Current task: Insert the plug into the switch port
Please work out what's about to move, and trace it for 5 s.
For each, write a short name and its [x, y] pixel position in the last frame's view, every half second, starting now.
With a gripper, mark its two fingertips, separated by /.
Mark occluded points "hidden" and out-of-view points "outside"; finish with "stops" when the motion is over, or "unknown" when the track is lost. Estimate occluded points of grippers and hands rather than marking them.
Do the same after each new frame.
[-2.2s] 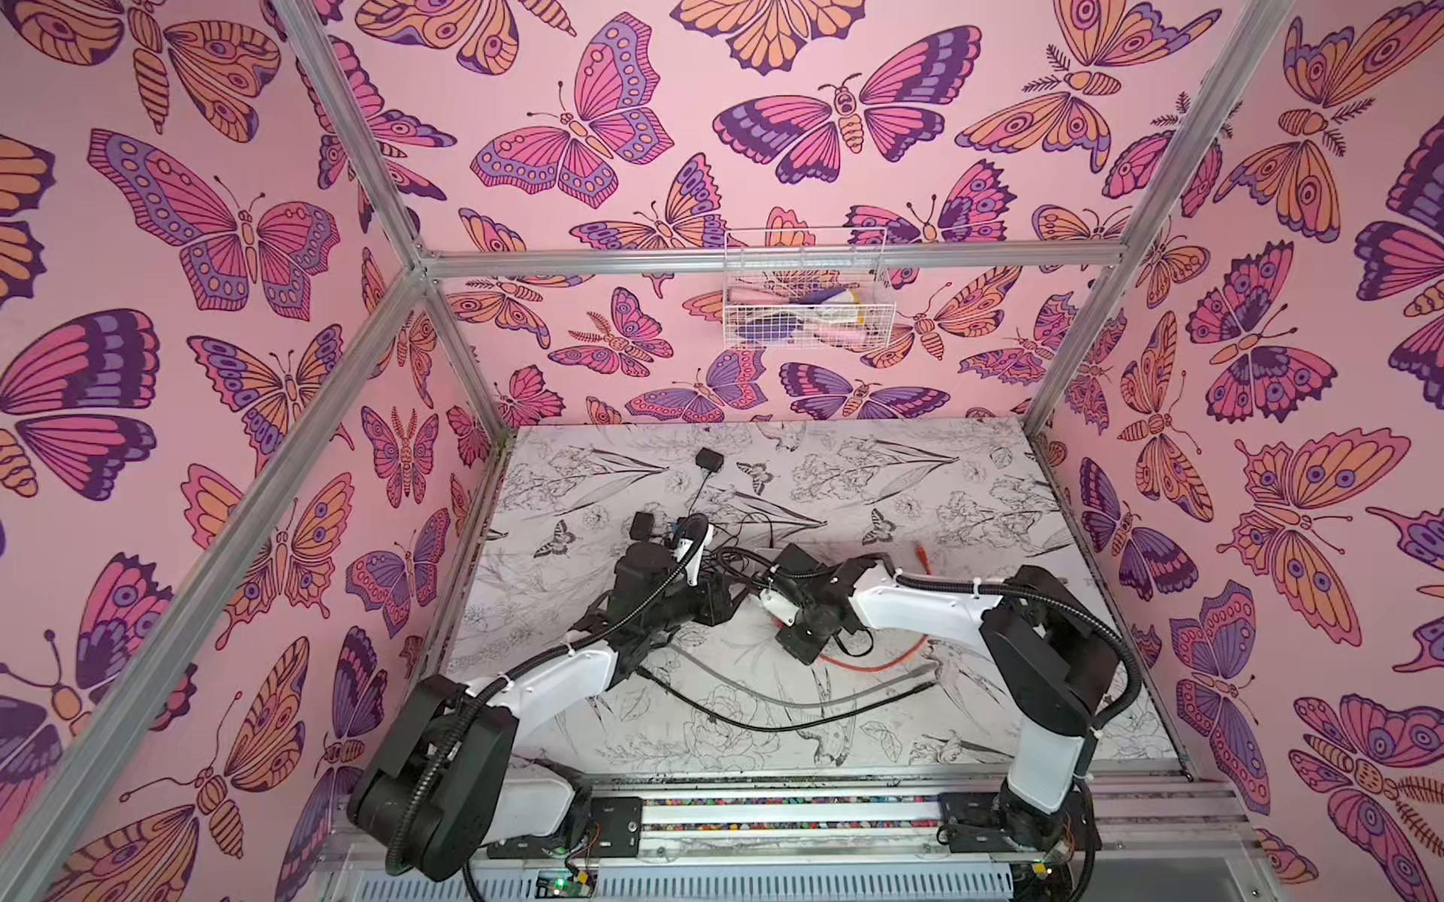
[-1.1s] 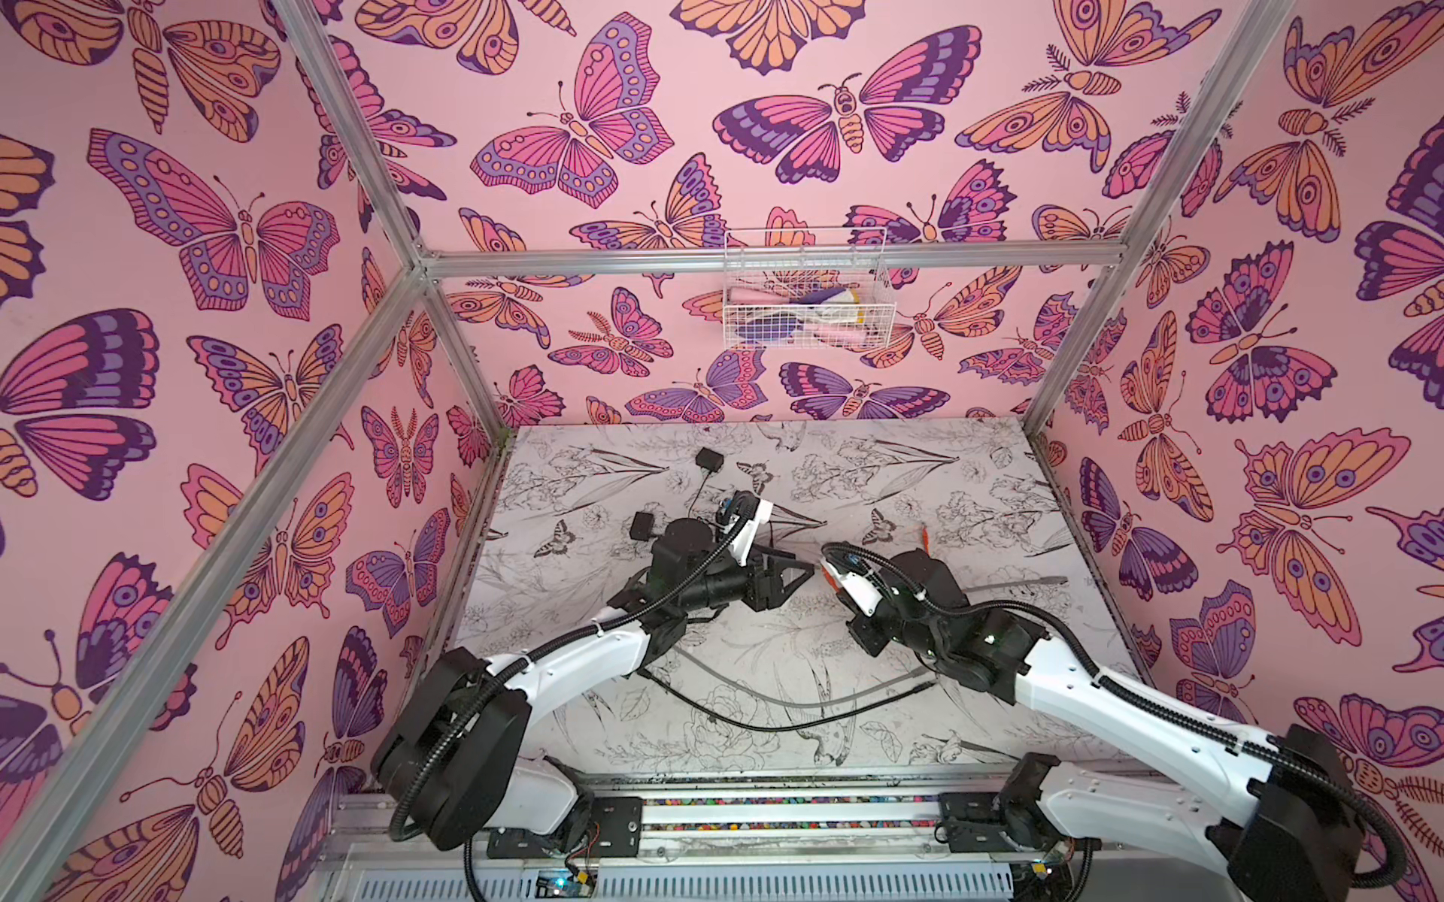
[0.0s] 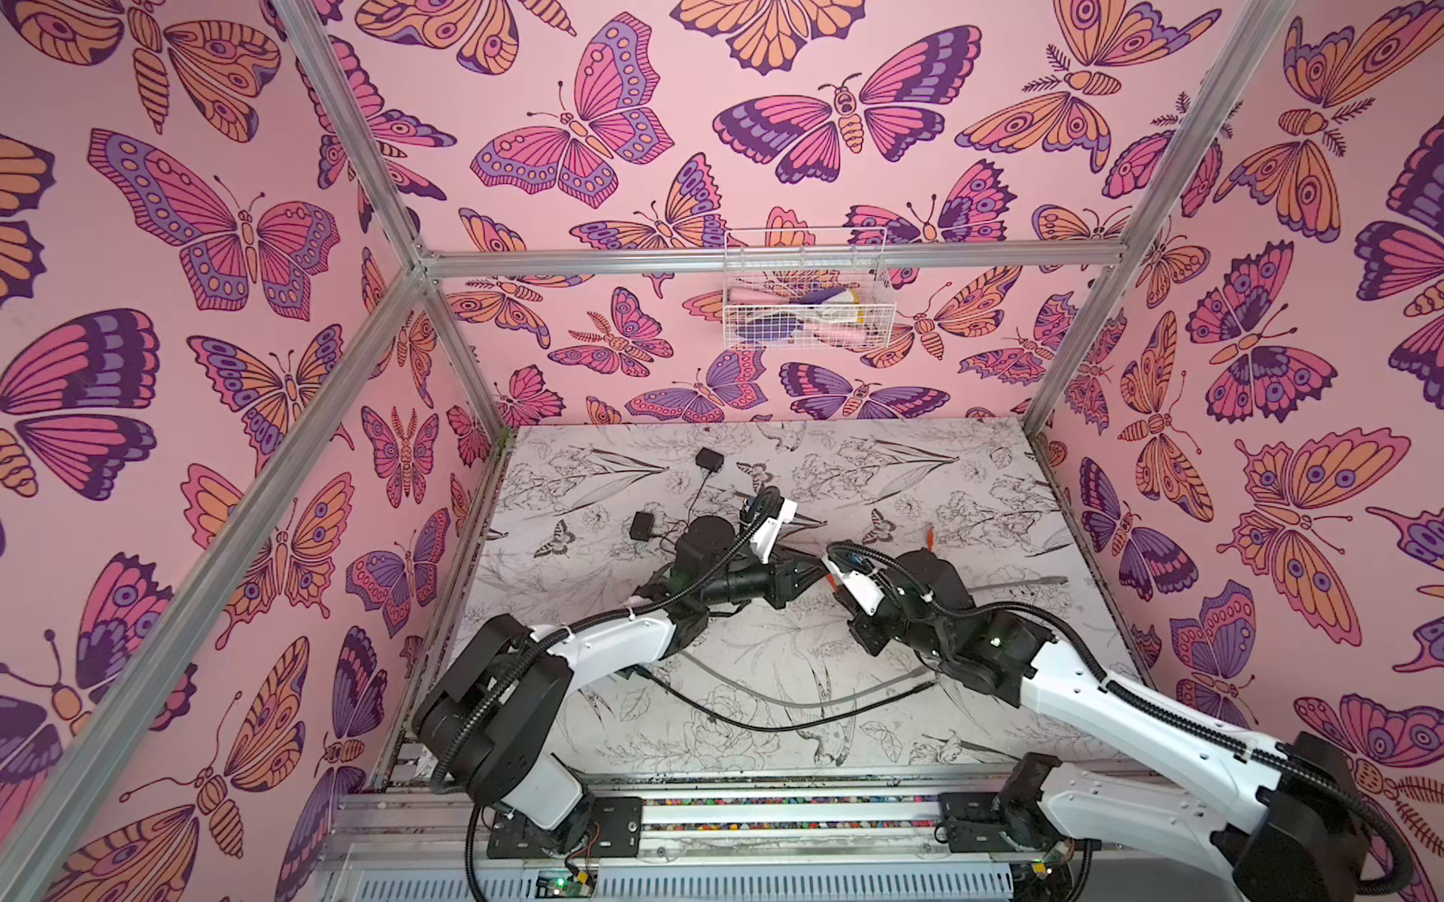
left gripper: [828, 568]/[828, 573] [825, 572]/[825, 577] [823, 576]/[823, 580] [821, 577]/[821, 582] [821, 577]/[821, 582] [810, 556]/[810, 575] [770, 543]/[768, 555] [751, 559]/[749, 568] [740, 582]/[738, 591] [728, 573]/[726, 584] [718, 571]/[714, 582]
right gripper: [835, 586]/[842, 582] [833, 592]/[843, 576] [831, 599]/[838, 579] [826, 604]/[829, 592] [824, 604]/[826, 598] [827, 597]/[829, 590] [835, 586]/[839, 580] [824, 585]/[830, 578] [808, 586]/[815, 580] [797, 592]/[804, 586] [782, 608]/[788, 601]

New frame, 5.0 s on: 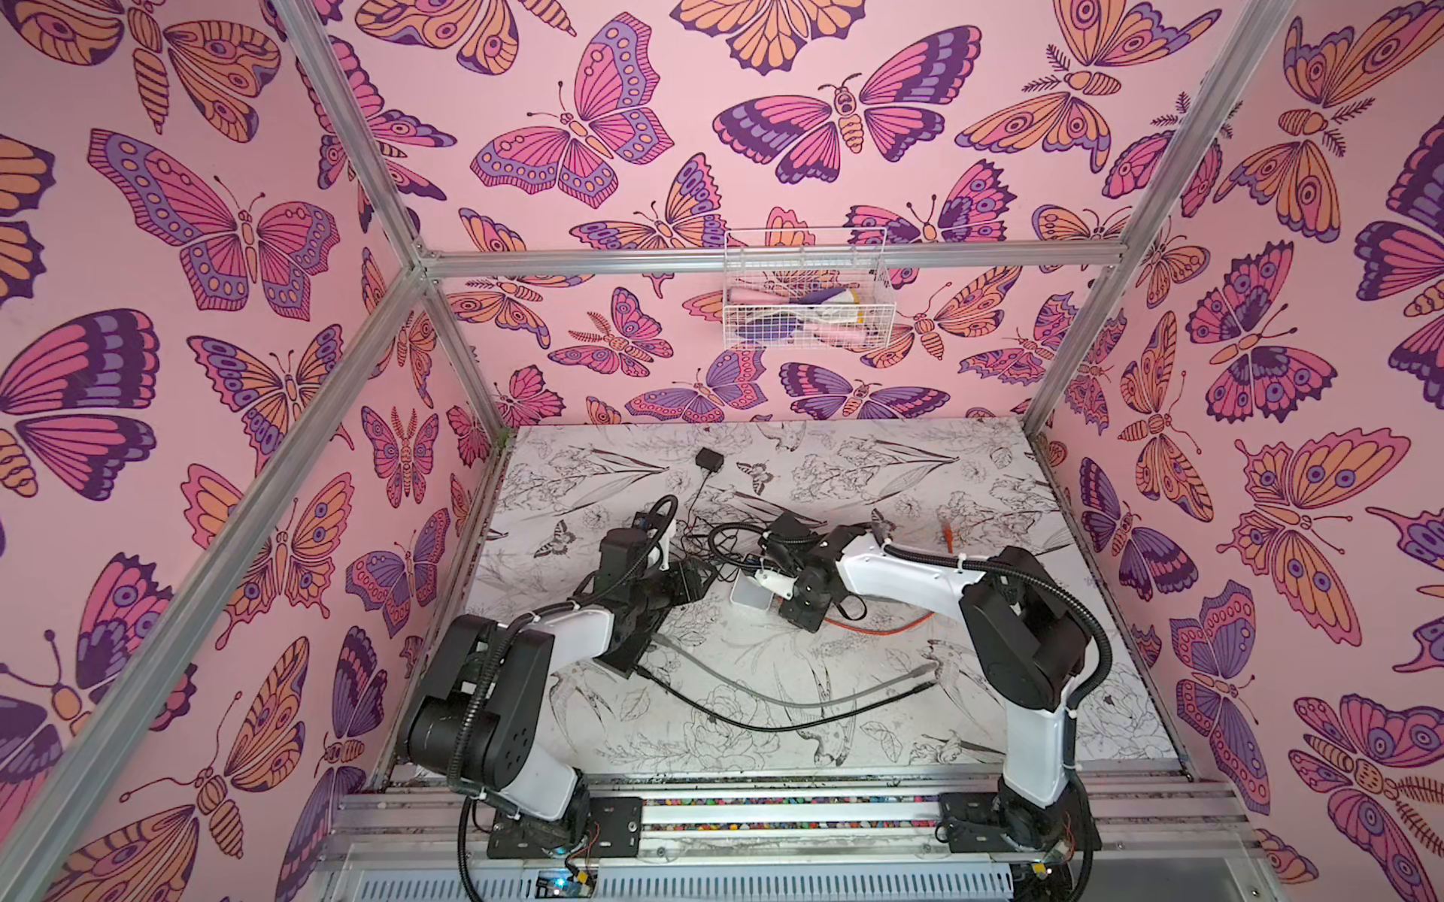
left gripper: [718, 571]/[713, 582] [733, 576]/[731, 590] [740, 581]/[737, 594] stops

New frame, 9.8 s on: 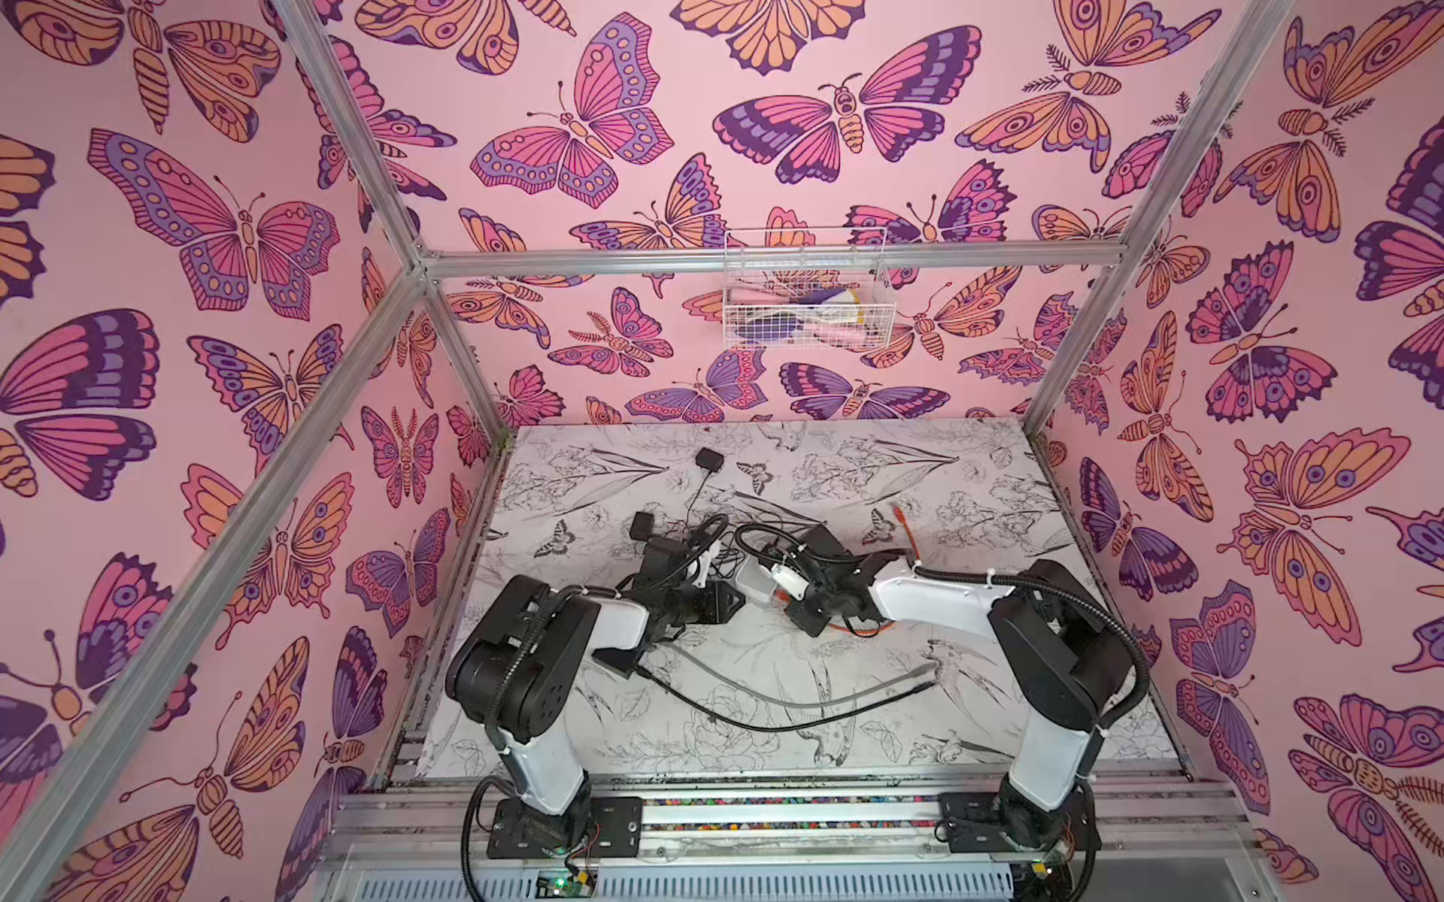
orange network cable: [871, 595] [873, 591] [873, 591] [875, 564] stops
small white network switch: [758, 580] [760, 571] [760, 571] [768, 552] stops
black network cable: [783, 713] [783, 713] [783, 713] [783, 713] [783, 713] [783, 713] [786, 689] [785, 665] stops
gray network cable: [790, 688] [790, 688] [790, 688] [790, 688] [790, 688] [790, 688] [788, 665] [786, 643] stops
left gripper: [745, 595]/[742, 604] [729, 586]/[726, 595] [704, 583]/[700, 593] [692, 578]/[688, 589] [680, 581]/[675, 592] [675, 582]/[670, 593] [672, 580]/[669, 593] [670, 580]/[666, 593] [662, 563]/[668, 571] [654, 545]/[673, 550] [651, 532]/[677, 539]
right gripper: [783, 607]/[790, 600] [783, 598]/[790, 591] [783, 598]/[790, 591] [785, 578]/[793, 571] [783, 629]/[792, 620] [775, 733]/[784, 726] [765, 724]/[775, 717] [763, 672]/[774, 665] [780, 606]/[792, 598] [818, 562]/[839, 552] [866, 532]/[899, 521]

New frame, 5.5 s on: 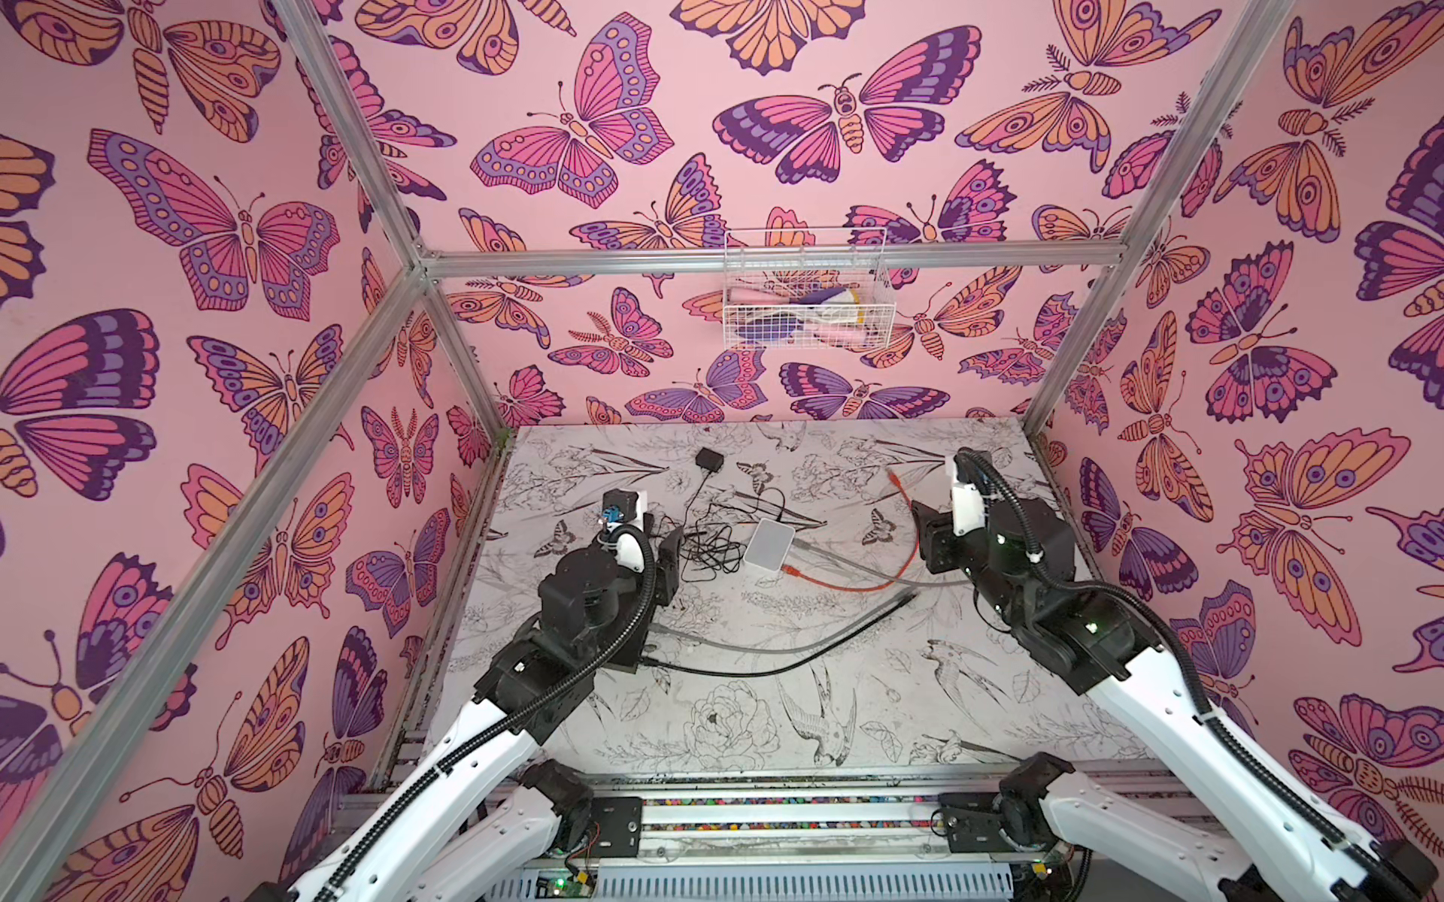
left gripper: [647, 519]/[681, 528] [626, 534]/[671, 538] [604, 549]/[661, 548] [580, 571]/[645, 570] [559, 596]/[629, 596] [553, 607]/[626, 607] [544, 611]/[618, 607] [536, 608]/[606, 601] [534, 602]/[604, 593] [530, 598]/[599, 588] [527, 594]/[594, 583]
right gripper: [914, 503]/[959, 489] [949, 533]/[1005, 529] [983, 563]/[1051, 568] [985, 582]/[1058, 589] [967, 592]/[1042, 597] [964, 596]/[1040, 603] [966, 591]/[1041, 601] [970, 590]/[1046, 602] [979, 579]/[1052, 592] [976, 573]/[1048, 586] [967, 569]/[1038, 581]

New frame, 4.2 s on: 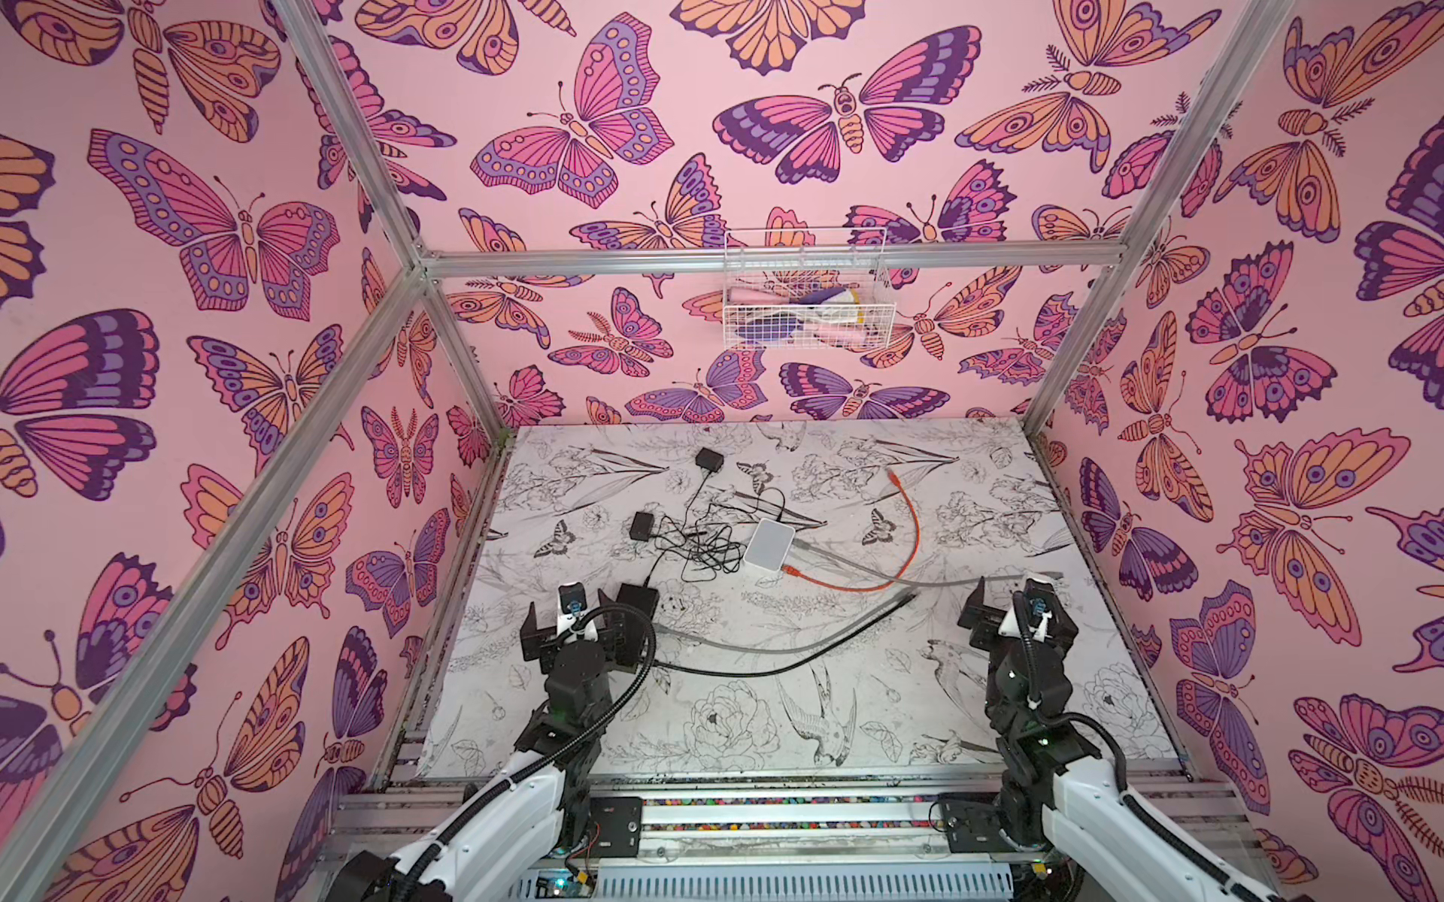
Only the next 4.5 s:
left gripper: [533, 600]/[602, 591] [529, 596]/[597, 586] [526, 592]/[593, 581] [529, 586]/[596, 577] [541, 579]/[608, 575] [570, 567]/[635, 575] [581, 564]/[646, 575] [584, 564]/[649, 575] [572, 564]/[637, 571] [570, 562]/[636, 571]
right gripper: [981, 575]/[1054, 589] [973, 571]/[1044, 584] [966, 568]/[1036, 579] [968, 562]/[1037, 574] [970, 554]/[1038, 568] [956, 550]/[1027, 564] [939, 557]/[1008, 562] [929, 557]/[997, 558] [933, 552]/[999, 553] [938, 539]/[1003, 545]

